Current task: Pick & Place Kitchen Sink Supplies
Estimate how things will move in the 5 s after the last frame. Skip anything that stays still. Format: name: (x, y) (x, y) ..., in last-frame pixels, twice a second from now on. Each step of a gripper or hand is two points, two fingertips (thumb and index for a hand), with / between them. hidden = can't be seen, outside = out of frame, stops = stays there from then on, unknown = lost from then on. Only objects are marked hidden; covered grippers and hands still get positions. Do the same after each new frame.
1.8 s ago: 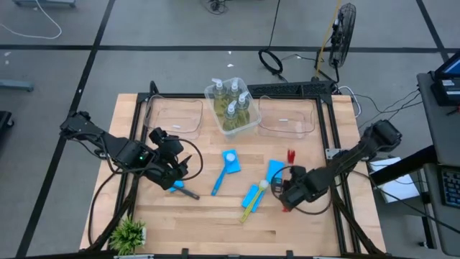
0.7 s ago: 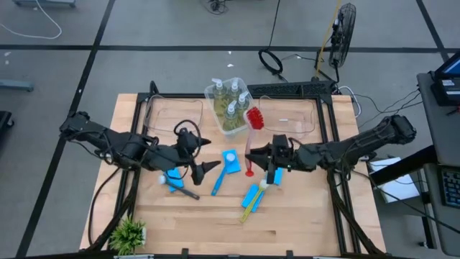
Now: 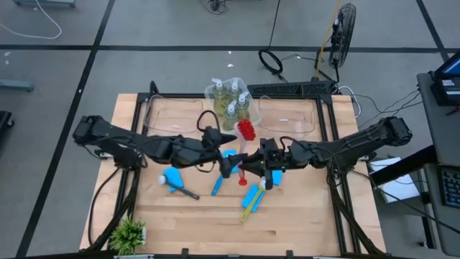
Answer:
red dish brush: (243, 153) (241, 153) (239, 153) (237, 153) (226, 145) (200, 126) (174, 107) (160, 99) (164, 107) (168, 115) (171, 119)
robot's left gripper: (238, 136)/(248, 153) (239, 136)/(249, 151) (245, 147)/(246, 149) (245, 148)/(245, 149) (239, 144)/(240, 145) (202, 122)/(203, 123) (167, 99)/(168, 100) (160, 100)/(160, 102) (158, 112)/(158, 113) (166, 114)/(165, 118) (166, 96)/(164, 107)
robot's right gripper: (239, 165)/(238, 163) (239, 167)/(239, 165) (239, 167)/(239, 164) (239, 167)/(239, 164) (241, 174)/(240, 168) (247, 178)/(246, 168) (244, 169)/(245, 159) (243, 161)/(244, 152) stops

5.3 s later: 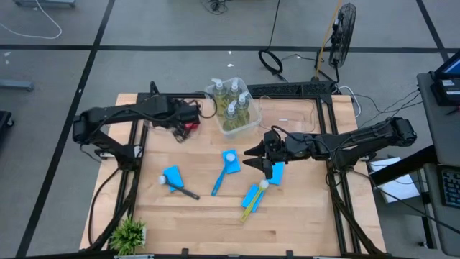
robot's left gripper: (170, 116)/(178, 128) (180, 161)/(191, 164) (180, 181)/(190, 180) (182, 193)/(191, 189) (183, 183)/(191, 185) (177, 196)/(184, 195) (185, 185)/(193, 181) (183, 190)/(191, 186) stops
robot's right gripper: (243, 161)/(244, 153) (244, 163)/(246, 155) (249, 177)/(248, 168) (251, 181)/(250, 173) (252, 182)/(251, 173) (252, 182)/(251, 173) (252, 182)/(251, 173) (251, 179)/(250, 170) (257, 189)/(254, 181) stops

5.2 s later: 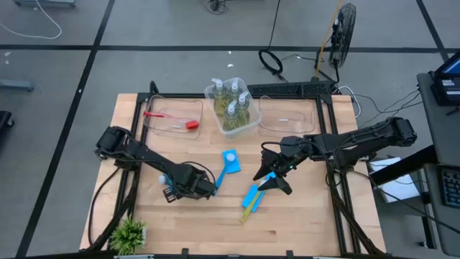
dark gray dish brush: (179, 188) (179, 189) (180, 187) (193, 177) (188, 174) (188, 169) (182, 143) (160, 81) (154, 78) hidden hidden
blue sponge: (173, 178) (173, 178) (175, 177) (191, 170) (192, 170) (192, 170) hidden (192, 170) stops
robot's left gripper: (180, 191)/(189, 187) (180, 193)/(189, 189) (183, 193)/(189, 189) (186, 191)/(187, 190) (181, 185)/(182, 184) (184, 177)/(185, 176) (191, 149)/(192, 149) (166, 94)/(167, 95) (151, 84)/(151, 84) (157, 100)/(157, 101) (162, 111)/(162, 112)
robot's right gripper: (257, 189)/(254, 180) (258, 189)/(254, 180) (258, 189)/(254, 180) (258, 189)/(254, 180) (258, 189)/(254, 180) (258, 189)/(254, 180) (256, 186)/(252, 177) (245, 161)/(244, 151) (243, 152)/(243, 143) (246, 158)/(244, 148) (246, 156)/(244, 147)

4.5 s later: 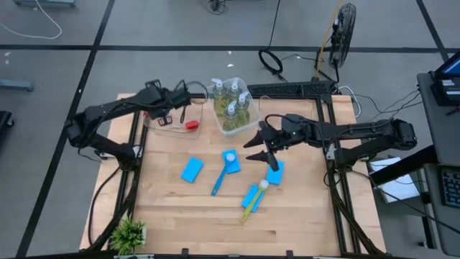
robot's left gripper: (157, 100)/(157, 101) (162, 111)/(162, 112) (165, 114)/(165, 114) (166, 114)/(166, 117) (158, 105)/(158, 115) (161, 117)/(167, 131) (174, 149)/(183, 161) (196, 163)/(207, 172) (210, 176)/(221, 184) (214, 173)/(225, 181) (212, 180)/(221, 188)
robot's right gripper: (246, 158)/(244, 148) (246, 156)/(244, 147) (249, 151)/(246, 141) (251, 151)/(248, 141) (252, 151)/(249, 141) (255, 153)/(251, 144) (272, 155)/(268, 145) (289, 160)/(284, 151) stops

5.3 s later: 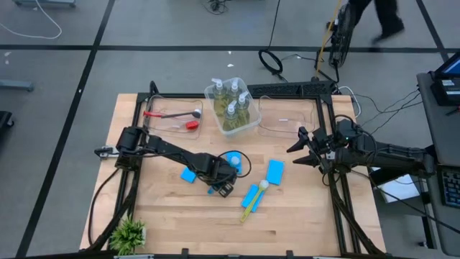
blue dish brush: (224, 175) (223, 171) (218, 164) (203, 159) (187, 143) (176, 129) (168, 121) (167, 119) (170, 121) (171, 123) (173, 128)
robot's left gripper: (215, 183)/(218, 186) (216, 181)/(219, 183) (216, 173)/(219, 175) (196, 168)/(199, 171) (169, 151)/(172, 154) (168, 115)/(168, 119) (148, 111)/(148, 115) (156, 113)/(155, 117) (159, 114)/(159, 117) (160, 115)/(159, 120) (157, 105)/(156, 119)

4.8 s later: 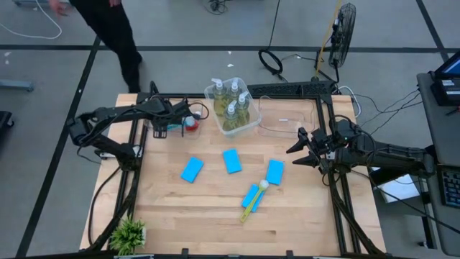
blue dish brush: (171, 126) (175, 130) stops
hand on the left: (68, 8)/(65, 16) outside outside outside outside (34, 43)/(33, 48) (33, 56)/(34, 61) (35, 60)/(37, 65) (38, 58)/(41, 63) (41, 46)/(41, 50) (53, 30)/(49, 33)
hand on the right: (111, 6)/(116, 5) (108, 24)/(113, 24) (108, 35)/(112, 37) (112, 36)/(116, 39) (108, 32)/(112, 34) (95, 27)/(99, 28) (81, 25)/(86, 27) outside outside outside outside
robot's left gripper: (159, 110)/(158, 122) (155, 102)/(153, 116) (151, 97)/(152, 111) (156, 121)/(166, 132) (181, 140)/(189, 148) (199, 150)/(202, 155) (197, 149)/(200, 153) (197, 161)/(200, 166) (205, 167)/(208, 170) (208, 171)/(210, 176) (197, 163)/(199, 168)
robot's right gripper: (292, 162)/(287, 153) (292, 162)/(287, 152) (292, 162)/(287, 153) (292, 162)/(287, 152) (292, 161)/(287, 152) (292, 161)/(287, 152) (291, 166)/(285, 157) (287, 173)/(281, 164) (283, 167)/(279, 158) stops

